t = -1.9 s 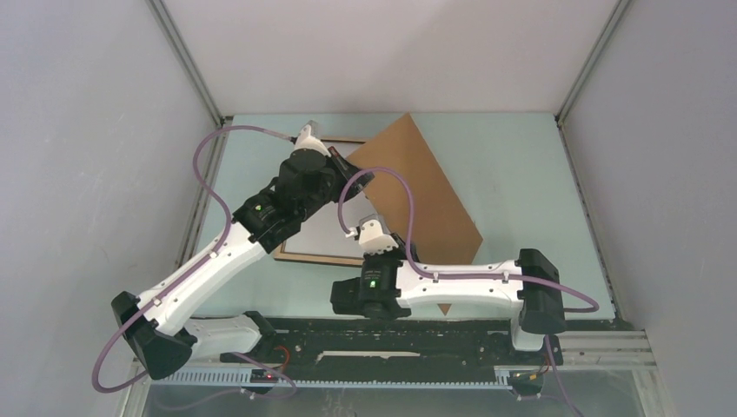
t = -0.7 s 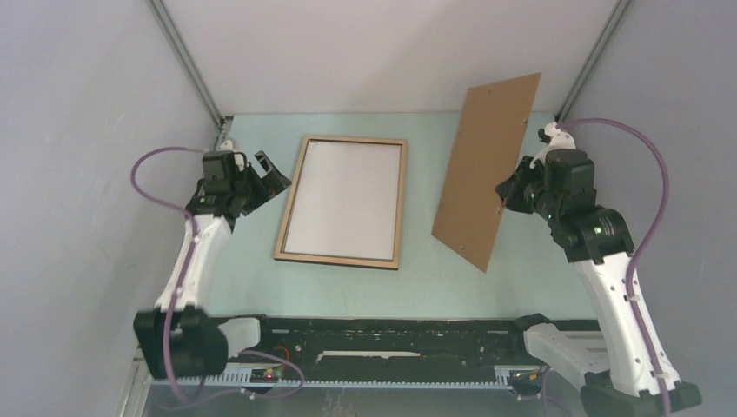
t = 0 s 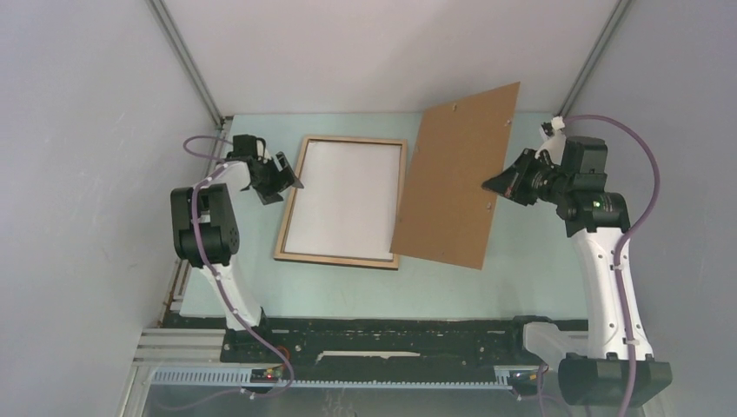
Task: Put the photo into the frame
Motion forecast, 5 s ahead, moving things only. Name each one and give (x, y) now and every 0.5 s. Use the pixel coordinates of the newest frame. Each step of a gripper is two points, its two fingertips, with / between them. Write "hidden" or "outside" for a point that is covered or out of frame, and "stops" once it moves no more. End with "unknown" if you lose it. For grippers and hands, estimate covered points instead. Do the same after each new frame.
wooden picture frame: (342, 200) (355, 199) (370, 198) stops
brown backing board: (454, 179) (419, 178) (396, 181) (385, 183) (377, 184) (375, 186) stops
white photo sheet: (342, 199) (355, 199) (370, 198) stops
robot's left gripper: (283, 199)/(301, 187) (296, 199)/(311, 188) (316, 198)/(332, 184) (308, 193)/(320, 181) (310, 197)/(317, 190) stops
robot's right gripper: (485, 184)/(485, 184) (460, 179)/(460, 179) (431, 172)/(431, 172) (423, 175)/(423, 175) (412, 176)/(412, 176) (411, 179)/(411, 179) stops

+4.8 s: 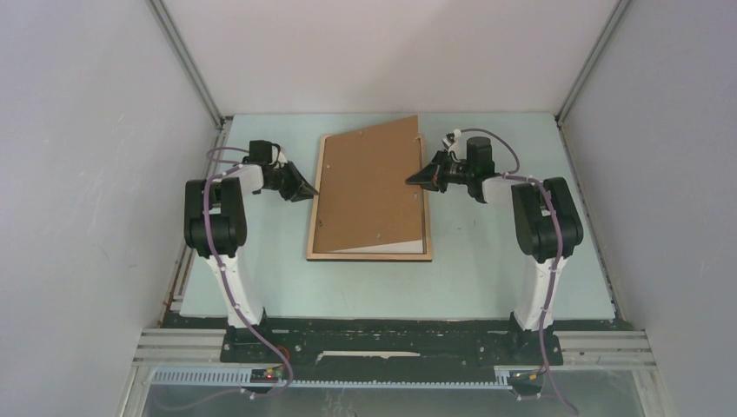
robot's right gripper: (406, 181)/(406, 181) (405, 181)/(405, 181) (404, 181)/(404, 181) (405, 183)/(405, 183) (406, 185)/(406, 185) (407, 189)/(407, 189) (407, 190)/(407, 190) (407, 191)/(410, 194) (407, 201)/(424, 207) (422, 183)/(440, 192) (422, 169)/(429, 174)

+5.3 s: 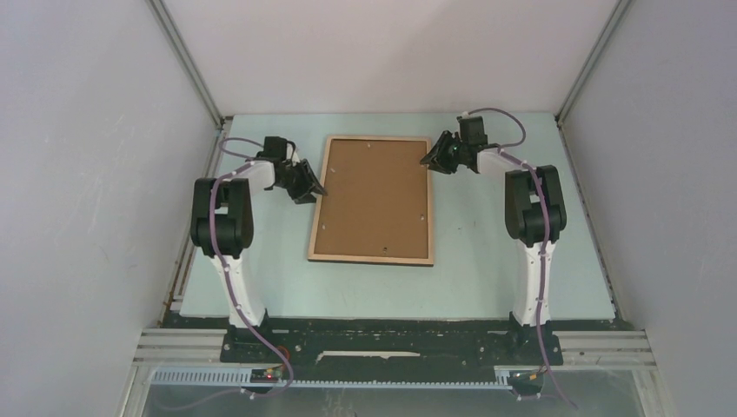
wooden picture frame: (374, 198) (374, 198) (374, 198) (375, 198) (384, 197) (407, 198) stops
brown backing board: (374, 198) (374, 198) (374, 198) (375, 198) (384, 197) (407, 198) stops
robot's left gripper: (318, 200)/(326, 194) (317, 201)/(326, 197) (316, 202)/(326, 198) (317, 202)/(326, 198) (328, 203)/(336, 198) (353, 212)/(360, 206) (351, 210)/(358, 203) stops
robot's right gripper: (421, 162)/(428, 167) (422, 162)/(428, 165) (417, 159)/(423, 163) (413, 161)/(423, 166) (424, 179)/(443, 184) (435, 225)/(460, 229) (456, 206)/(479, 210) (458, 210)/(477, 212) (459, 204)/(474, 206) stops

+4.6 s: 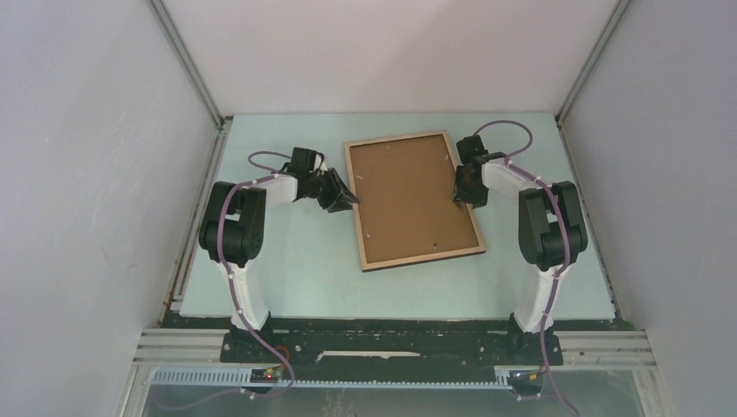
wooden picture frame: (412, 198) (412, 198) (412, 198) (408, 191) (408, 190) (409, 190) (415, 190) (421, 187) (399, 199) (376, 227) (371, 235)
brown backing board: (412, 198) (412, 198) (412, 198) (408, 191) (408, 190) (409, 190) (415, 190) (421, 187) (399, 199) (376, 227) (371, 235)
robot's left gripper: (352, 207)/(358, 201) (352, 206)/(358, 201) (353, 205)/(358, 200) (350, 204)/(356, 199) (350, 207)/(356, 201) (351, 216)/(360, 210) (368, 232)/(375, 228) (393, 258)/(401, 254) (353, 232)/(370, 225) (296, 195)/(314, 179) (291, 205)/(306, 190)
robot's right gripper: (460, 205)/(473, 207) (460, 206)/(474, 208) (465, 207)/(472, 208) (464, 208)/(465, 208) (453, 205)/(477, 211) (450, 255)/(473, 270) (455, 235)/(473, 254) (467, 228)/(478, 237) (462, 229)/(467, 232) (452, 229)/(457, 230) (449, 228)/(463, 232)

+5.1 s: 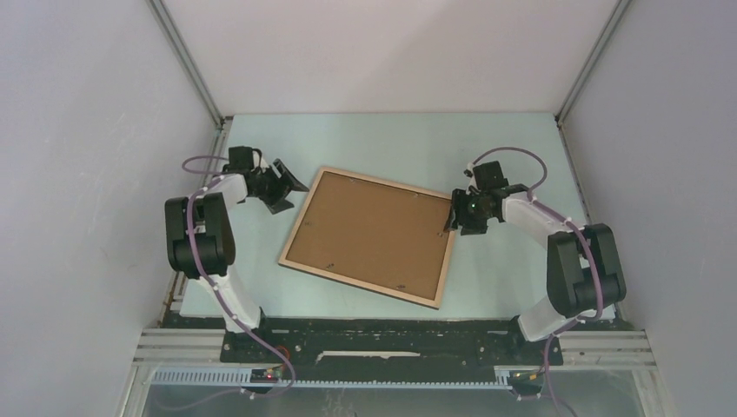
wooden picture frame: (371, 235) (371, 235) (371, 235) (370, 235) (370, 233) (371, 231) (388, 227) (391, 226) (391, 226) (386, 225) (385, 230)
brown backing board: (371, 235) (371, 235) (371, 235) (370, 235) (370, 233) (371, 231) (388, 227) (391, 226) (391, 226) (386, 225) (385, 230)
robot's left gripper: (294, 205)/(307, 190) (303, 208)/(313, 192) (303, 207)/(313, 191) (302, 206)/(312, 190) (303, 206)/(312, 189) (301, 213)/(310, 195) (317, 251)/(326, 231) (299, 226)/(311, 207) (302, 179)/(317, 162) (313, 194)/(328, 178) (316, 227)/(328, 210)
robot's right gripper: (445, 230)/(460, 233) (444, 236)/(460, 238) (440, 234)/(456, 235) (450, 232)/(450, 232) (437, 226)/(453, 230) (434, 217)/(452, 222) (430, 170)/(448, 175) (448, 199)/(469, 207) (451, 230)/(473, 242) (444, 235)/(464, 248) (444, 217)/(462, 227)

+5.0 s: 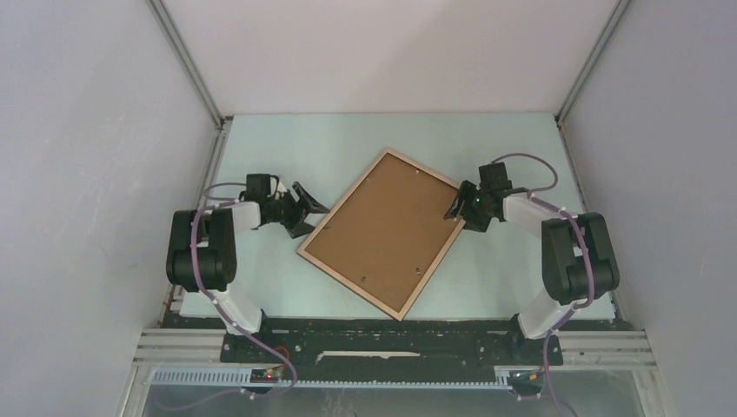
robot's right gripper: (445, 217)/(462, 226) (449, 214)/(466, 221) (456, 214)/(464, 218) (458, 213)/(464, 216) (444, 222)/(462, 230) (433, 222)/(451, 229) (430, 223)/(455, 228) (428, 242)/(449, 244) (427, 248)/(444, 249) (438, 248)/(440, 248) (432, 244)/(443, 246)

